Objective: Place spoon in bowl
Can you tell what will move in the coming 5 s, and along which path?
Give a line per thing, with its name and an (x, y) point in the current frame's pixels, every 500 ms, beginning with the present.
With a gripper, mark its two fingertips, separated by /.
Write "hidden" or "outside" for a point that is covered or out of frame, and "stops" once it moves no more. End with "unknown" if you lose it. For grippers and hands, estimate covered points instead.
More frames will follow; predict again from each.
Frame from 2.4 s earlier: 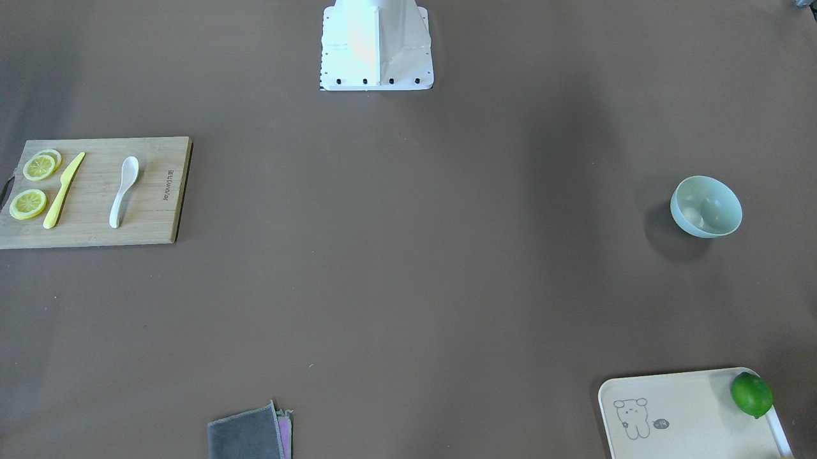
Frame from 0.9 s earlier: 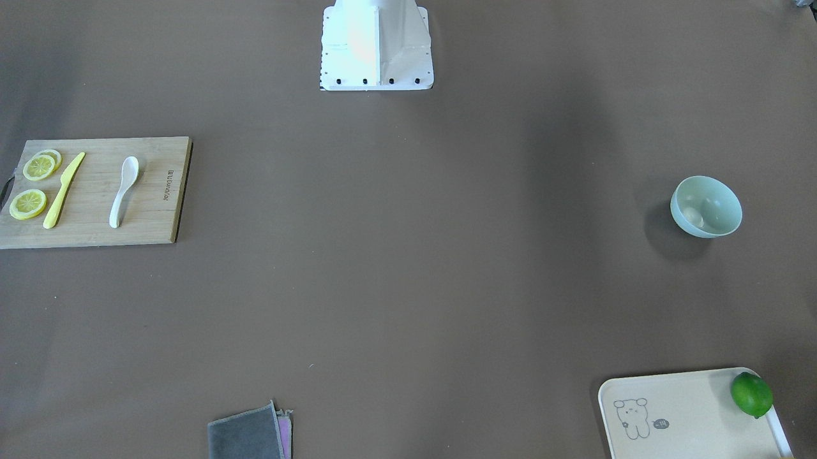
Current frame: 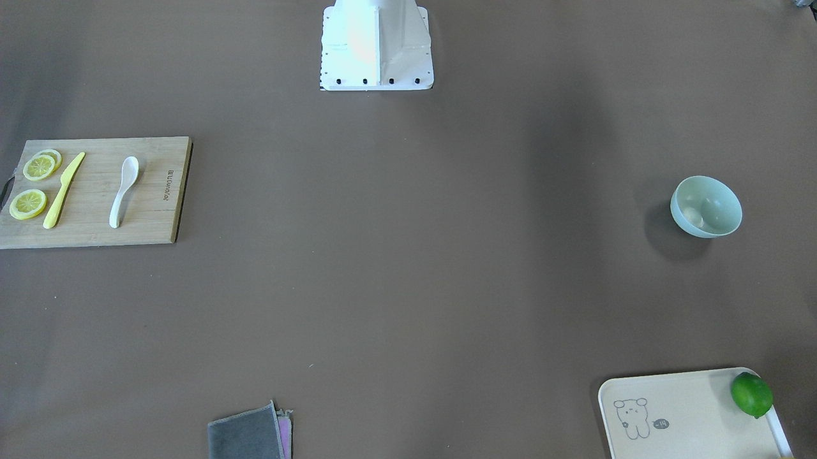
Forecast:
light green bowl: (706, 207) (706, 207) (706, 207) (706, 207) (706, 207) (706, 207) (706, 207) (706, 207) (705, 206) (684, 205) (656, 202)
robot's left gripper: outside outside outside outside outside/(793, 177) (784, 193)/(743, 187) (778, 205)/(737, 199) (768, 215)/(728, 209) (744, 218)/(719, 214) (726, 216)/(723, 216) (685, 209)/(683, 209)

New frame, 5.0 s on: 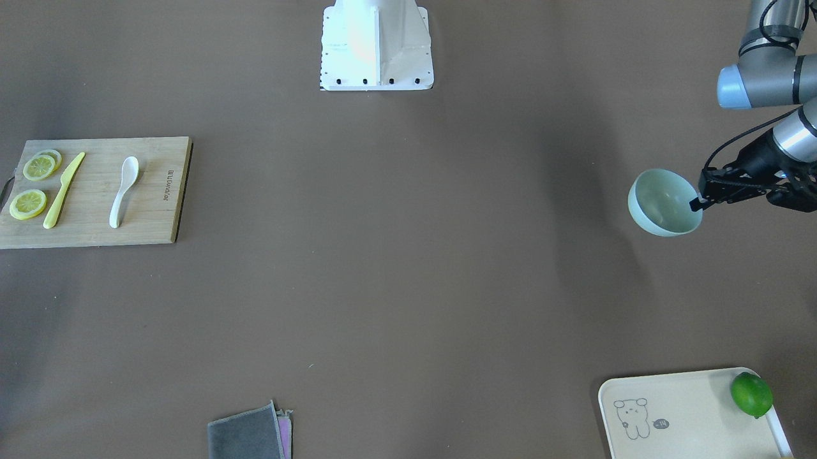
light green bowl: (665, 203) (538, 199) (412, 195) (387, 194) (370, 193) stops
white spoon: (124, 189) (124, 189) (124, 189) (124, 189) (124, 189) (124, 189) (124, 189) (124, 189) (124, 190) (148, 190) (213, 193)
robot's left gripper: (692, 210)/(690, 209) (566, 205)/(564, 205) (445, 196)/(443, 196) (403, 193)/(401, 193) (401, 192)/(399, 192) (400, 191)/(398, 191) (410, 189)/(386, 190) (412, 189)/(386, 190) (415, 191)/(389, 192) (424, 188)/(396, 187) (531, 187)/(488, 183)
robot's right gripper: outside (60, 196)/(9, 205) (117, 192)/(68, 198) (129, 192)/(82, 197) (133, 194)/(88, 197) (134, 198)/(93, 199) (131, 198)/(106, 198) (134, 196)/(109, 197) (129, 199)/(121, 199) (147, 196)/(139, 196) (240, 200)/(231, 201)

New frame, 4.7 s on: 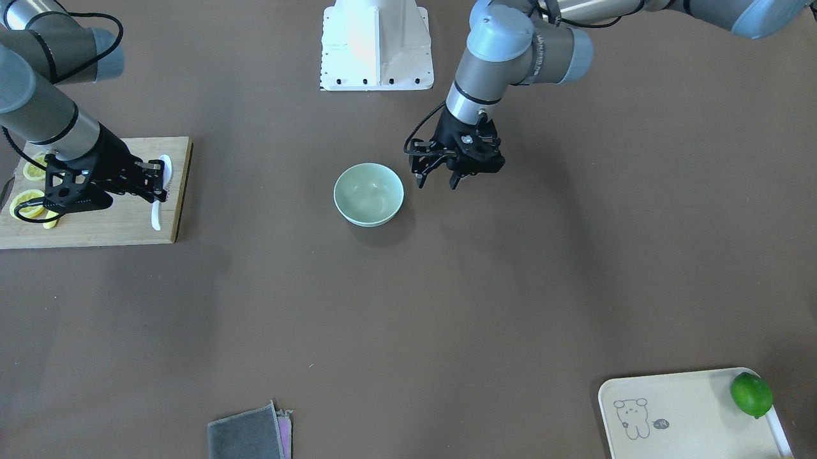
white spoon: (160, 190) (243, 195) (326, 200) (353, 204) (359, 208) stops
robot's left gripper: (450, 187)/(421, 186) (570, 193)/(526, 187) (609, 204)/(563, 197) (608, 207)/(563, 200) (610, 211)/(565, 204) (638, 213)/(592, 206) (747, 202)/(698, 192) outside/(778, 157) outside/(809, 143) outside/(811, 133) outside/(802, 125)
robot's right gripper: (168, 199)/(160, 200) (283, 197)/(274, 198) (351, 212)/(342, 212) (365, 209)/(357, 209) (369, 209)/(356, 208) (353, 207)/(307, 204) (219, 197)/(165, 199) (61, 195)/outside outside outside outside

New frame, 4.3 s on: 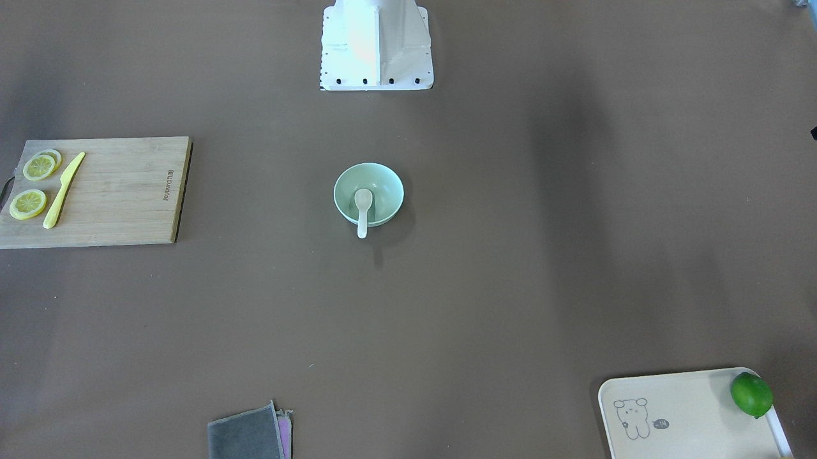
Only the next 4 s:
robot's left gripper: outside/(814, 138) outside/(807, 128) outside/(800, 124) outside/(801, 125) outside/(802, 127) outside/(803, 127) outside/(811, 127) stops

